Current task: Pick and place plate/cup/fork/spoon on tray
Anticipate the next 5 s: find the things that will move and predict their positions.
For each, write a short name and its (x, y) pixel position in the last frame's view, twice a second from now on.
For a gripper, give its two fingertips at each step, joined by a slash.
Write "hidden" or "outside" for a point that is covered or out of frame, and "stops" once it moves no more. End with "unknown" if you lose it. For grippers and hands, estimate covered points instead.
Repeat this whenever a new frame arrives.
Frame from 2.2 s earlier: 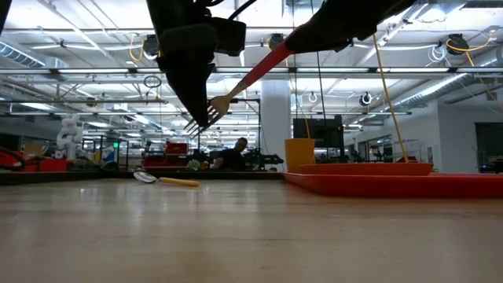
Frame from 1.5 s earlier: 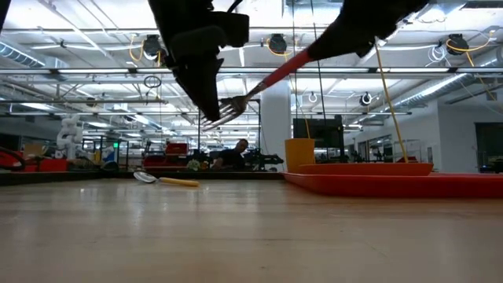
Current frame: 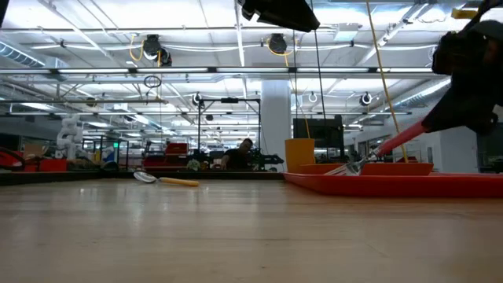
red-handled fork: (379, 153) (384, 164) hidden hidden hidden hidden hidden hidden hidden hidden hidden
robot's left gripper: (312, 29)/(317, 27) (329, 41)/(335, 42) (332, 52)/(338, 53) (332, 52)/(338, 54) (332, 52)/(338, 53) (331, 52)/(338, 53) (331, 52)/(338, 53) (331, 52)/(338, 53) (331, 52)/(338, 53) (330, 54)/(337, 54) (312, 81)/(316, 84)
robot's right gripper: (425, 123)/(425, 124) (431, 150)/(432, 152) (436, 157)/(438, 161) (428, 146)/(425, 149) (451, 182)/(447, 181) (451, 183)/(450, 183) (455, 171)/(455, 171) (469, 186)/(469, 186) (457, 183)/(457, 183) (450, 180)/(450, 180) (438, 163)/(438, 163)

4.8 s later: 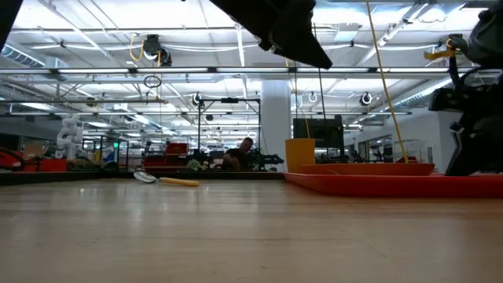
yellow-handled spoon: (166, 180) (166, 180) (166, 180) (165, 180) (160, 180) (160, 180) (165, 180) (183, 174) (201, 168) (227, 156) (281, 121)
robot's left gripper: (325, 64)/(330, 65) (266, 121)/(267, 126) (201, 161)/(199, 167) (173, 172)/(166, 179) (168, 169)/(154, 176) (167, 172)/(154, 178) (160, 183)/(149, 188) (160, 186)/(159, 187) (191, 172)/(190, 172) (206, 163)/(206, 163) (267, 130)/(267, 130)
robot's right gripper: (447, 175)/(447, 175) (453, 160)/(453, 160) (499, 154)/(499, 154) outside outside (498, 138)/(498, 138) (498, 138)/(498, 138) (492, 137)/(492, 137) (491, 137)/(491, 137) (482, 135)/(482, 135) (382, 56)/(379, 59)

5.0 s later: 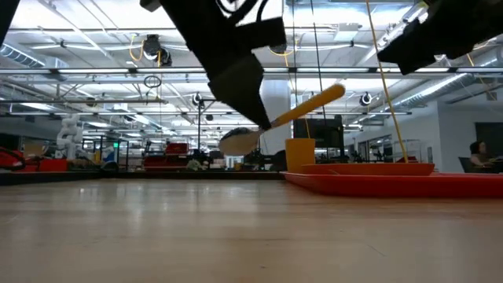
yellow-handled spoon: (281, 121) (286, 111) (288, 108) (288, 108) (291, 106) (291, 106) (292, 107) (289, 88) (303, 90) (314, 90) (316, 88)
robot's left gripper: (267, 130)/(267, 130) (273, 119)/(273, 119) (276, 118)/(276, 118) (276, 117)/(276, 117) (279, 116)/(279, 116) (280, 116)/(280, 116) (280, 116)/(280, 116) (279, 88)/(281, 88) (310, 18)/(312, 0) (319, 76)/(323, 59) (316, 89)/(318, 82)
robot's right gripper: (382, 56)/(379, 59) (356, 70)/(348, 73) (347, 75)/(345, 75) (347, 75)/(343, 75) (344, 74)/(343, 74) (343, 70)/(341, 70) (342, 67)/(341, 67) (344, 61)/(343, 61) (364, 53)/(363, 52) (388, 58)/(386, 55) (380, 59)/(379, 57)

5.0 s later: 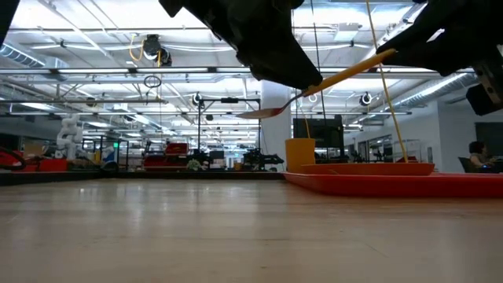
yellow-handled spoon: (316, 88) (316, 87) (314, 86) (312, 80) (314, 55) (344, 48) (382, 92) (402, 141) (406, 153) (409, 150) (412, 161)
robot's left gripper: (316, 89)/(318, 82) (306, 102)/(308, 101) (310, 98)/(311, 98) (309, 89)/(310, 88) (312, 61)/(313, 60) (346, 37)/(348, 36) (391, 86)/(394, 86) (397, 149)/(400, 150) (404, 156)/(408, 157) (405, 154)/(409, 155) (407, 165)/(413, 167)
robot's right gripper: (380, 59)/(379, 57) (379, 59)/(378, 57) (378, 60)/(377, 58) (376, 54)/(372, 48) (399, 31)/(394, 27) outside outside stops

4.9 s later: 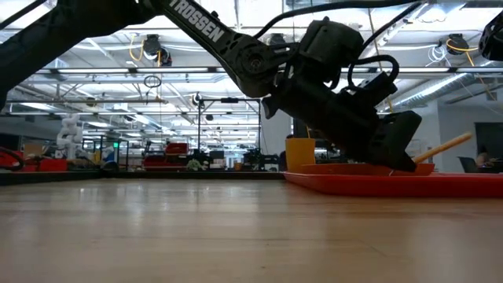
robot's left gripper: (408, 165)/(413, 166) (406, 166)/(413, 167) (406, 167)/(414, 168) (403, 167)/(416, 168) (394, 58)/(406, 49) outside (237, 36)/(238, 35) (209, 68)/(209, 67) (201, 64)/(201, 63) stops
robot's right gripper: outside outside outside outside outside outside outside (400, 21)/(400, 21) (409, 53)/(409, 53) (399, 58)/(399, 58) (378, 76)/(378, 76)

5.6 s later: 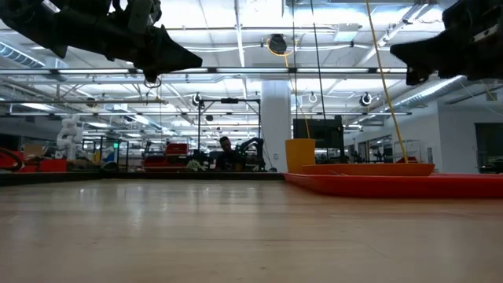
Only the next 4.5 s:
robot's left gripper: (203, 63)/(203, 62) (203, 61)/(203, 60) (202, 63)/(202, 62) (187, 83)/(187, 82) (169, 103)/(169, 103) (153, 89)/(153, 89) (138, 56)/(137, 56) (122, 46)/(122, 46) (115, 60)/(115, 60) (118, 64)/(117, 63)
robot's right gripper: (392, 55)/(392, 55) (396, 73)/(396, 73) (396, 78)/(396, 78) (395, 67)/(395, 67) stops

